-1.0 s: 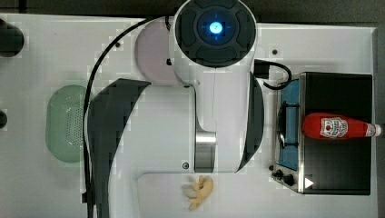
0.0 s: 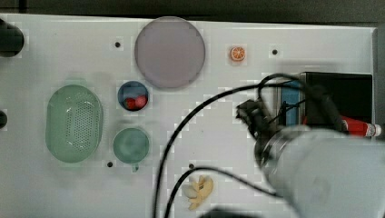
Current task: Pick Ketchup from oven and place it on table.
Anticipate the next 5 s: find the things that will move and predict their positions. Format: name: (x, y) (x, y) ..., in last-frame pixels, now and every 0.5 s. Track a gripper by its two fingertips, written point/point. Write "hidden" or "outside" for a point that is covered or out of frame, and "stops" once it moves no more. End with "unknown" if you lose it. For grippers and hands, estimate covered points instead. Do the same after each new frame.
red ketchup bottle: (340, 126) (340, 126) (340, 126) hidden hidden hidden (294, 86) (256, 101) (218, 115) hidden hidden
gripper: (272, 162)/(249, 119) (310, 146)/(302, 109) (349, 154)/(349, 120) (332, 148)/(332, 119) (326, 132)/(326, 110) (339, 118)/(335, 88) (255, 90)/(241, 63) (198, 105)/(183, 88) (212, 141)/(200, 126) (209, 132)/(194, 112) (207, 119)/(188, 95)

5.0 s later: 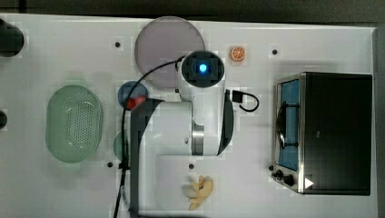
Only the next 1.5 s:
gripper: (207, 119)/(187, 94) (211, 102)/(183, 67) (217, 112)/(189, 77) (218, 110)/(192, 75)

